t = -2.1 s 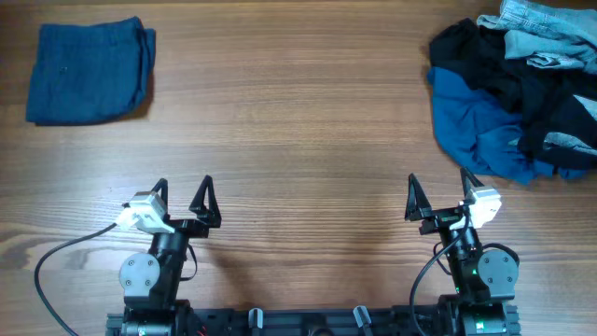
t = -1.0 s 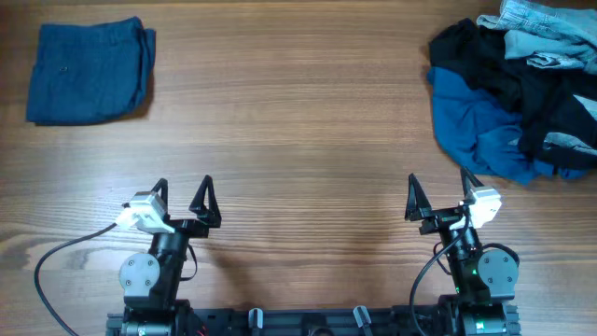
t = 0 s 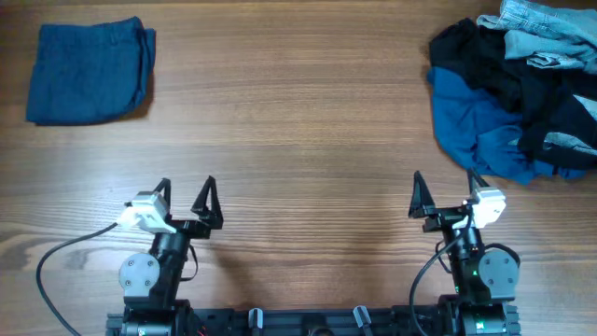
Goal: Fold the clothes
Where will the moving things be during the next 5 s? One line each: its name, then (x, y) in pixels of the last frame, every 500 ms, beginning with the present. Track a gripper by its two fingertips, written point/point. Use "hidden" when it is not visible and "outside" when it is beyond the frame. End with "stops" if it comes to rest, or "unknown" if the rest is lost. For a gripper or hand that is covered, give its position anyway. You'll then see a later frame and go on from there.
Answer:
black shorts with grey waistband: (555, 114) (555, 114) (555, 114) (555, 114) (555, 114) (555, 114) (555, 114) (555, 114) (505, 92) (453, 78) (396, 75)
light blue denim garment: (548, 35) (548, 35) (548, 35) (548, 35) (548, 35) (548, 35) (548, 35) (548, 35) hidden hidden (478, 37)
crumpled black garment: (480, 62) (480, 62) (480, 62) (480, 62) (480, 62) (480, 62) (480, 62) (480, 62) (501, 74) (513, 82) hidden
robot's left gripper: (168, 179)/(210, 178) (189, 178)/(223, 175) (189, 135)/(228, 121) (197, 125)/(236, 111) (225, 67)/(273, 59) (261, 86)/(309, 83) (264, 89)/(311, 86) (263, 88)/(310, 85) (260, 68)/(310, 66) (236, 56)/(291, 57) (270, 106)/(320, 115)
robot's right gripper: (419, 173)/(467, 168) (413, 175)/(453, 171) (402, 122)/(445, 129) (403, 88)/(448, 90) (529, 24)/(572, 52) (544, 52)/(568, 83) (562, 89)/(585, 119) (566, 115)/(566, 116) (567, 24)/(568, 24) outside outside

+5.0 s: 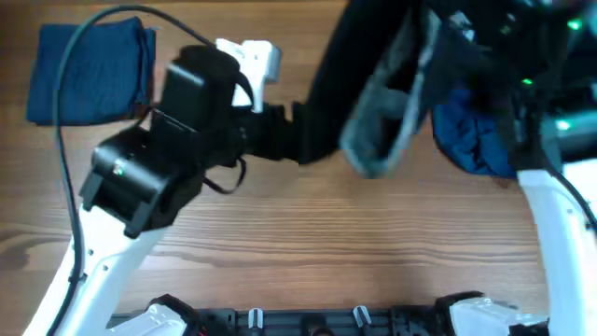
black shorts with grey waistband: (396, 75) (384, 60) (384, 63) (348, 68) (287, 75) (286, 113) (296, 142) (297, 152) (288, 165) (280, 168) (280, 168)
robot's left gripper: (270, 106)/(320, 115) (292, 128)/(347, 143) (336, 123)/(379, 116) (322, 105)/(322, 105) (175, 44)/(175, 44) (196, 94)/(196, 94) (188, 46)/(188, 46) (202, 106)/(202, 106) (212, 97)/(212, 97) (207, 96)/(207, 96) (207, 96)/(207, 96)
robot's right gripper: outside outside outside outside outside (442, 60)/(443, 60) (468, 35)/(468, 36) (419, 79)/(426, 80) (383, 93)/(414, 87) (356, 106)/(381, 101) (357, 116)/(376, 114)

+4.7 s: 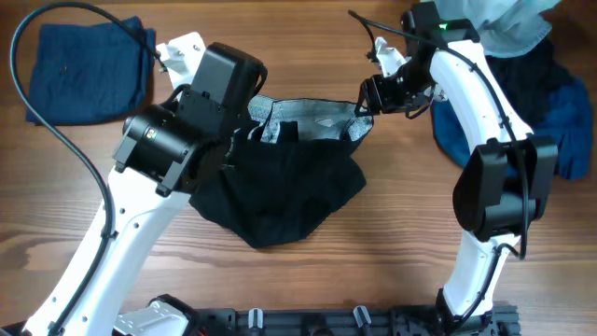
black shorts with grey waistband: (280, 168) (280, 168) (272, 119) (271, 104) (285, 159) (289, 124) (297, 112) (289, 110) stops
robot's left gripper: (207, 96)/(207, 96) (208, 95)/(208, 95) (189, 28)/(189, 28) (56, 52)/(56, 52) (106, 87)/(106, 87) (163, 38)/(163, 38) (165, 34)/(192, 8) (157, 31)/(195, 8) (183, 78)/(224, 66) (234, 133)/(280, 126) (321, 157)/(357, 154)
robot's right gripper: (357, 113)/(381, 111) (360, 128)/(366, 128) (393, 38)/(393, 38) (489, 14)/(489, 14) (471, 52)/(471, 52) (416, 25)/(416, 25) (364, 0)/(378, 1) outside/(395, 4) (353, 49)/(392, 56) (373, 55)/(418, 60) (454, 32)/(501, 50)

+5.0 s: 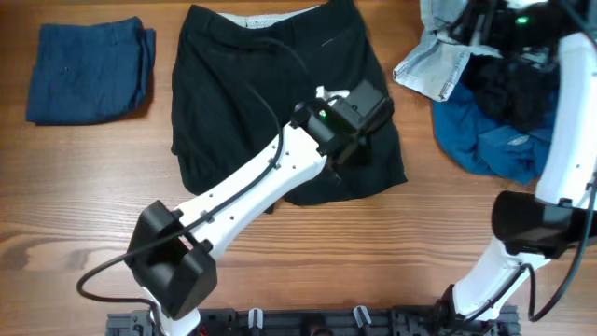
black shorts with grey waistband: (287, 110) (287, 110) (283, 106) (278, 103) (275, 104) (267, 112) (253, 120) stops
robot's left gripper: (321, 157)/(357, 154) (273, 174)/(295, 165) (235, 187)/(257, 175) (200, 171)/(220, 156) (197, 133)/(223, 113) (196, 128)/(217, 111) (196, 124)/(217, 107) (230, 125)/(258, 109) (313, 173)/(341, 171) (321, 191)/(338, 190) (334, 203)/(334, 203)
robot's right gripper: (454, 32)/(501, 50) (454, 32)/(498, 48) (450, 32)/(495, 47) (408, 55)/(449, 66) (367, 115)/(398, 125) (353, 159)/(354, 159) (317, 184)/(320, 184) (326, 73)/(364, 71) (370, 26)/(405, 28) (361, 8)/(385, 12) (340, 41)/(363, 46)

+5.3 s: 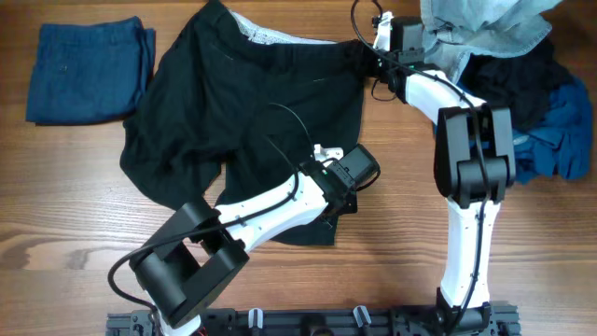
black shorts with grey waistband: (250, 123) (256, 128) (272, 138) (277, 140) (279, 140) (280, 140) (280, 140) (294, 128) (312, 112) stops
robot's left gripper: (334, 203)/(334, 203) (319, 210)/(319, 210) (273, 193)/(273, 193) (231, 151)/(240, 148) (209, 135)/(209, 135) (208, 140)/(208, 140) (208, 142)/(208, 142) (207, 145)/(208, 145) (207, 146)/(209, 144) (250, 191)/(271, 186) (269, 237)/(311, 240)
robot's right gripper: (342, 52)/(357, 56) (369, 76)/(369, 76) (408, 109)/(408, 109) (386, 103)/(417, 110) (311, 24)/(312, 24) (304, 60)/(305, 59) (313, 74)/(315, 73) (348, 64)/(352, 64) (356, 61)/(383, 64) (390, 64)/(440, 72) (425, 95)/(467, 111)

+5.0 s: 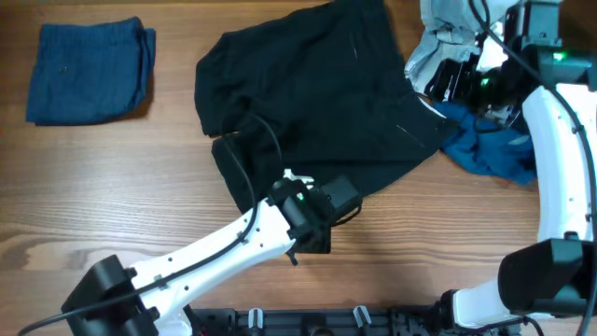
black shorts with grey waistband: (312, 112) (312, 112) (312, 112) (312, 112) (309, 110) (298, 105) (284, 96) stops
robot's left gripper: (271, 237)/(312, 240) (262, 234)/(294, 229) (253, 224)/(297, 230) (265, 235)/(289, 237) (275, 231)/(276, 231) (235, 202)/(235, 202) (200, 177)/(200, 176) (199, 178)/(200, 177) (199, 180)/(199, 180) (198, 186)/(198, 186) (200, 187)/(200, 187)
robot's right gripper: (427, 91)/(470, 107) (420, 104)/(460, 117) (418, 105)/(457, 119) (417, 105)/(456, 119) (417, 106)/(455, 119) (396, 140)/(431, 150) (377, 154)/(405, 159) (384, 161)/(389, 161) (400, 169)/(400, 169) (389, 158)/(419, 169) (376, 164)/(405, 177)

